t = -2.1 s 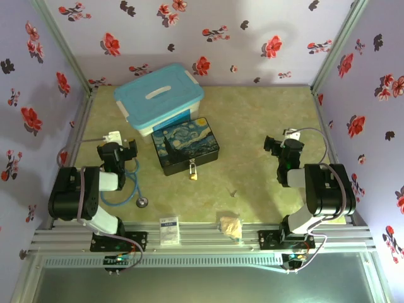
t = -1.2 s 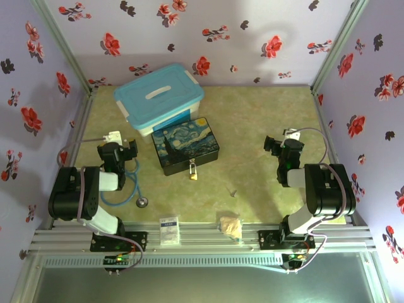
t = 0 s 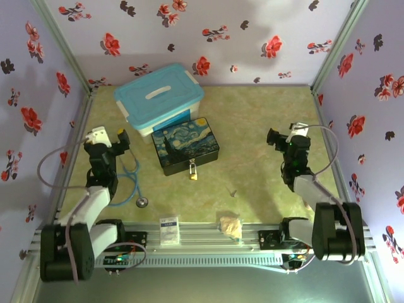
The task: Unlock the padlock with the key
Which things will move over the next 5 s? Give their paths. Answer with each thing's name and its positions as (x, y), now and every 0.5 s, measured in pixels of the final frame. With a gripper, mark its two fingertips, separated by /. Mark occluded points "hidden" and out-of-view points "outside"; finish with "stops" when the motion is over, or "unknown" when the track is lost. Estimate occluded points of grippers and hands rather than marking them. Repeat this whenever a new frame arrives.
robot's left gripper: (96, 137)/(119, 130) (119, 146)/(137, 139) (161, 160)/(178, 159) (174, 158)/(191, 159) (177, 157)/(195, 159) (182, 155)/(200, 157) (186, 156)/(203, 158) (187, 157)/(204, 159) (188, 156)/(205, 158) (189, 157)/(206, 159) (192, 158)/(209, 160)
robot's right gripper: (276, 129)/(298, 135) (253, 148)/(271, 156) (228, 180)/(242, 180) (227, 190)/(238, 190) (232, 191)/(237, 190) (231, 191)/(236, 190) (231, 193)/(237, 193) (231, 194)/(236, 194) (229, 198)/(236, 197) (232, 198)/(236, 197) (237, 197)/(237, 197)

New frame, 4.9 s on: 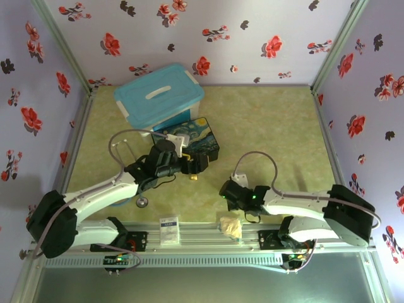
small silver key: hidden (226, 182) (220, 177) (218, 175) (219, 174) (205, 160) (200, 152) (200, 149) (199, 149) (203, 154) (211, 156)
robot's left gripper: (191, 157)/(208, 159) (201, 162)/(216, 161) (206, 170)/(215, 166) (213, 170)/(217, 168) (219, 170)/(219, 170) (206, 150)/(206, 150) (202, 141)/(202, 141) (202, 139)/(202, 139) (199, 140)/(199, 140) (186, 143)/(192, 142) (182, 158)/(195, 155)
robot's right gripper: (236, 197)/(236, 197) (227, 186)/(228, 186) (218, 182)/(218, 182) (216, 181)/(216, 181) (217, 180)/(219, 179) (208, 159)/(222, 156) (200, 153)/(204, 152) (199, 151)/(200, 151) (199, 151)/(199, 151) (202, 153)/(203, 153) (221, 164)/(221, 164)

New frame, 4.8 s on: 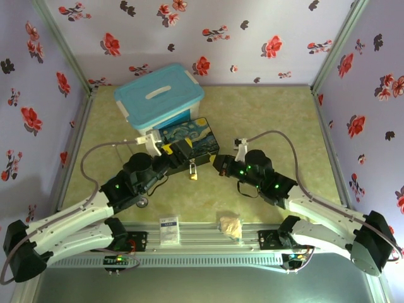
small silver key: (211, 156) hidden hidden hidden hidden (217, 180) (210, 177) (205, 181) (203, 178) (202, 175) (199, 173)
brass padlock: (193, 172) (193, 172) (193, 172) (193, 172) (194, 171) (194, 171) (195, 169) (195, 169) (194, 166) (193, 164) (191, 162)
Starry Night tin box: (186, 146) (186, 146) (186, 146) (186, 146) (185, 146) (185, 146) (184, 143) (183, 143) (181, 141) (180, 140) (177, 140)
robot's left gripper: (178, 143)/(189, 140) (183, 175)/(196, 172) (186, 178)/(195, 177) (191, 175)/(199, 174) (196, 174)/(199, 174) (198, 173)/(199, 172) (199, 170)/(200, 170) (199, 170)/(200, 169) (199, 169)/(200, 168) (198, 167)/(199, 166) (196, 164)/(197, 163)
robot's right gripper: (213, 157)/(213, 157) (223, 167)/(223, 167) (222, 168)/(222, 168) (220, 167)/(221, 167) (220, 170)/(220, 170) (217, 181)/(217, 181) (211, 179)/(211, 179) (205, 181)/(205, 181) (204, 179)/(204, 179) (203, 176)/(203, 176) (200, 174)/(200, 174)

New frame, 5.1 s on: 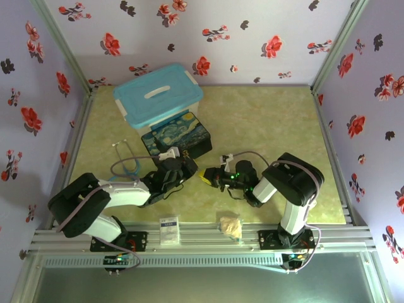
small silver key: (199, 173) (201, 171) (202, 171) (203, 172) (203, 172) (203, 170) stops
brass padlock: (191, 162) (192, 160) (193, 160) (194, 161) (194, 161) (194, 159) (195, 158) stops
Starry Night tin box: (177, 140) (179, 139) (180, 139) (181, 139) (181, 139) (182, 137) (184, 136) (185, 136) stops
robot's left gripper: (196, 164)/(197, 163) (197, 162)/(198, 161) (199, 164)/(200, 163) (198, 164)/(200, 163) (199, 164)/(200, 163) (200, 162)/(201, 161) (202, 160)/(203, 159) stops
robot's right gripper: (199, 174)/(199, 175) (201, 172)/(201, 172) (204, 172)/(204, 173) (202, 174)/(202, 174) (202, 174)/(202, 174) (203, 173)/(203, 173) (206, 169)/(206, 169) stops

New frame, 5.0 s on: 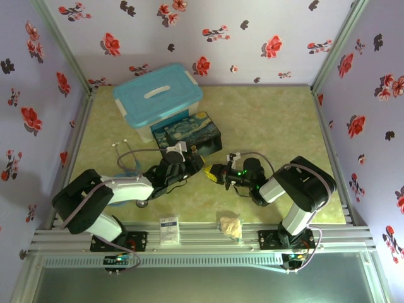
robot's right gripper: (206, 170)/(206, 170) (208, 171)/(208, 171) (210, 173)/(210, 173) (207, 174)/(207, 174) (203, 175)/(203, 175) (208, 174)/(209, 176) (211, 177)/(211, 177) (211, 175)/(211, 177) (211, 177)/(211, 177) (210, 174)/(210, 174) (210, 173)/(210, 173)

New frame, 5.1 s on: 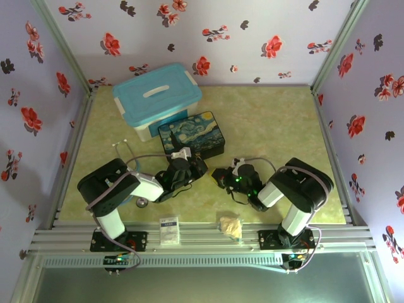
small silver key: (209, 172) (210, 173) (210, 175) (209, 176) (208, 176) (208, 176) (208, 178) (206, 180) hidden (208, 179) (205, 185)
brass padlock: (201, 163) (203, 165) (203, 166) (203, 166) (202, 167) (202, 167) (201, 168) (201, 169) (200, 169) (201, 170) (200, 174)
Starry Night tin box: (192, 138) (194, 139) (195, 140) (195, 140) (196, 140) (196, 141) (196, 142) (197, 142) (196, 143) (197, 143) (198, 147)
robot's left gripper: (207, 166)/(208, 165) (208, 168)/(209, 167) (208, 168)/(209, 167) (208, 169)/(209, 168) (208, 169)/(209, 169) (207, 170)/(208, 169) (207, 171)/(208, 171) (206, 172)/(208, 171) (206, 172)/(207, 171) (207, 172)/(208, 172) (204, 177)/(206, 176)
robot's right gripper: (210, 173)/(210, 173) (213, 172)/(217, 175) (220, 179)/(230, 176) (208, 182)/(216, 176) (208, 176)/(212, 174) (205, 178)/(207, 177) (207, 179)/(212, 177) (210, 185)/(216, 182) (207, 178)/(209, 177) (207, 180)/(208, 179) (216, 177)/(224, 176)

